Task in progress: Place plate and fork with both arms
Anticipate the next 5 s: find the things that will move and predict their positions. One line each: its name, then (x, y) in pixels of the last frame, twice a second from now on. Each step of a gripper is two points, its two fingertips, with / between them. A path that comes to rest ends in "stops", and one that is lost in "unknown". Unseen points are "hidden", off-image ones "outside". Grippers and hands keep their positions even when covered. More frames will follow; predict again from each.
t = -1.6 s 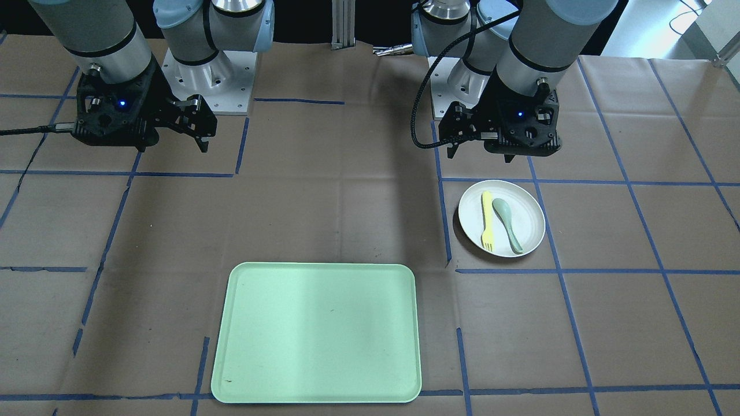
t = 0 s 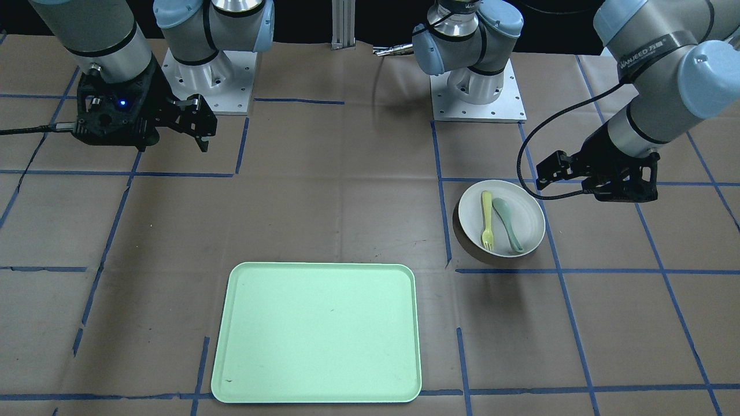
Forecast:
white round plate: (502, 218) (502, 218) (502, 218) (502, 218) (501, 218) (500, 218) (500, 218) (497, 225) (493, 234) (465, 254) (415, 284)
yellow plastic fork: (487, 221) (487, 221) (487, 221) (487, 221) (487, 221) (486, 221) (486, 221) (482, 228) (478, 237) (450, 258) (401, 288)
grey-green spoon: (506, 224) (506, 224) (506, 224) (506, 224) (506, 224) (506, 224) (505, 224) (502, 231) (498, 239) (470, 259) (422, 289)
robot's left gripper: (579, 188)/(537, 186) (578, 215)/(540, 205) (566, 223)/(533, 212) (557, 223)/(529, 214) (542, 223)/(533, 220) (539, 224)/(533, 222) (540, 224)/(537, 223) (540, 224)/(539, 223) (540, 231)/(539, 231) (515, 253)/(514, 252) (469, 290)/(467, 289)

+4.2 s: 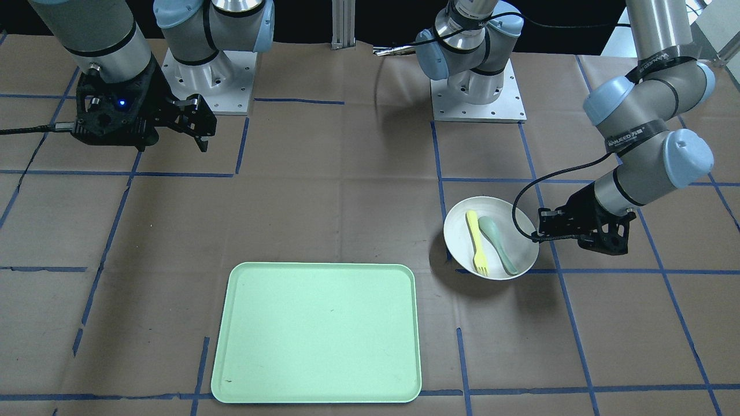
white round plate: (491, 238) (442, 268) (392, 298) (350, 324) (341, 329) (334, 331) (331, 333) (329, 335) stops
yellow plastic fork: (476, 242) (427, 271) (378, 301) (336, 327) (327, 333) (320, 334) (317, 336) (315, 338) stops
grey-green spoon: (496, 243) (448, 273) (400, 303) (359, 329) (350, 334) (343, 336) (340, 338) (338, 340) stops
robot's left gripper: (534, 239)/(532, 239) (495, 268)/(494, 268) (440, 306)/(439, 306) (402, 326)/(401, 325) (392, 331)/(391, 331) (386, 334)/(384, 333) (379, 341)/(376, 340) (386, 339)/(369, 335) (441, 277)/(391, 269) (481, 184)/(426, 172) (483, 142)/(430, 123)

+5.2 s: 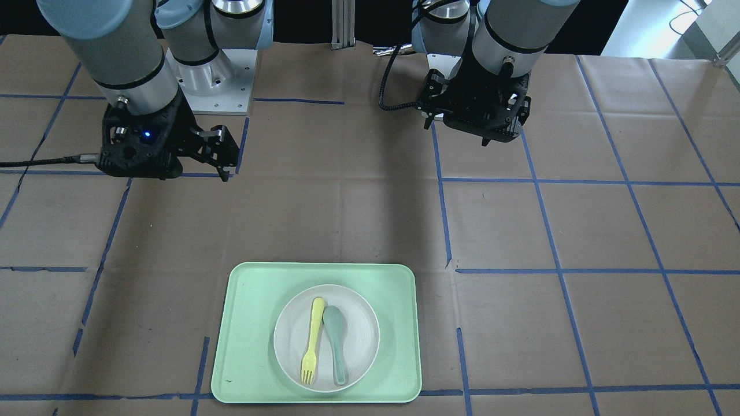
robot's left gripper: (481, 141)/(429, 125) (491, 144)/(439, 134) (501, 143)/(448, 137) (503, 157)/(450, 152) (506, 163)/(453, 158) (506, 164)/(454, 159) (502, 180)/(451, 174) stops
robot's right gripper: (225, 177)/(167, 175) (294, 233)/(238, 230) (335, 274)/(281, 271) (335, 299)/(287, 296) (327, 315)/(301, 314) (323, 318)/(305, 317) (322, 326)/(305, 325) (324, 333)/(307, 332) stops

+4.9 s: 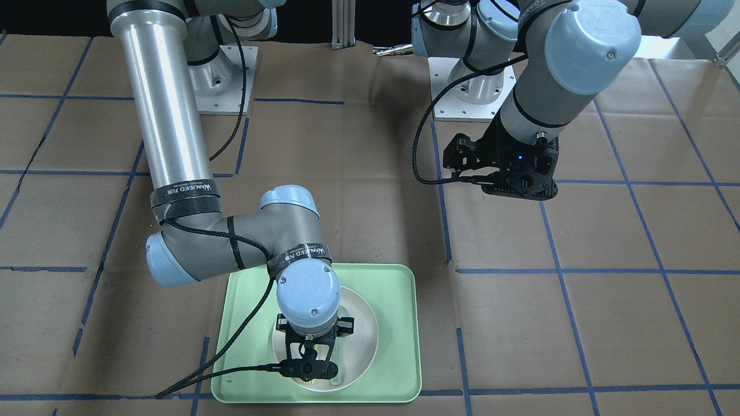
yellow plastic fork: (312, 341) (313, 341) (313, 341) (311, 340) (299, 334) (281, 337) (264, 339) (251, 341) stops
robot's right gripper: (322, 333)/(308, 332) (319, 334)/(311, 333) (320, 334)/(311, 334) (319, 329)/(311, 329) (305, 321)/(296, 320) (261, 332)/(252, 331) (249, 326)/(242, 325) (244, 329)/(244, 329) (245, 323)/(220, 322) (217, 272)/(159, 274) (200, 203)/(141, 204)

